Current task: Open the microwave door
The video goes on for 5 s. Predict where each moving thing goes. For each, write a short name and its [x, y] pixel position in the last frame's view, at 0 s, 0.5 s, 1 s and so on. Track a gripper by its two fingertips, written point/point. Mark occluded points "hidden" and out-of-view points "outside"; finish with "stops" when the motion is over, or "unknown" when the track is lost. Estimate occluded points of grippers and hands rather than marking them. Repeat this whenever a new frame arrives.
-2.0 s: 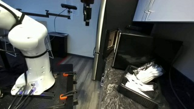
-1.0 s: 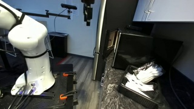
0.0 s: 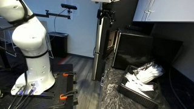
gripper: [110, 27]/[101, 25] [111, 27]/[101, 25] [114, 28]/[103, 26] [117, 29]/[107, 28] [109, 28]/[104, 27] [109, 26]/[109, 26] [113, 27]/[113, 27] [114, 32]/[114, 32] [112, 34]/[112, 34] [110, 33]/[109, 33] [108, 33]/[108, 33]

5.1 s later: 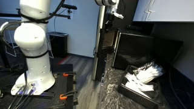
black microwave door: [108, 41] [107, 41] [106, 41] [104, 40] [103, 39] [102, 38] stops
gripper: [107, 33]/[107, 33] [107, 32]/[107, 32] [106, 32]/[106, 32] [104, 33]/[104, 33] [104, 33]/[104, 33] [104, 32]/[104, 32] [100, 30]/[100, 30] [94, 28]/[94, 27] [88, 25]/[88, 25] [84, 24]/[84, 24] [83, 23]/[83, 23]

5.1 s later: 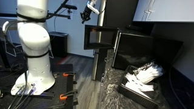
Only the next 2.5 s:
gripper: [83, 23]/[83, 23] [83, 23]/[83, 23] [77, 21]/[77, 21] [67, 20]/[67, 20] [64, 20]/[63, 20] [63, 21]/[63, 21]

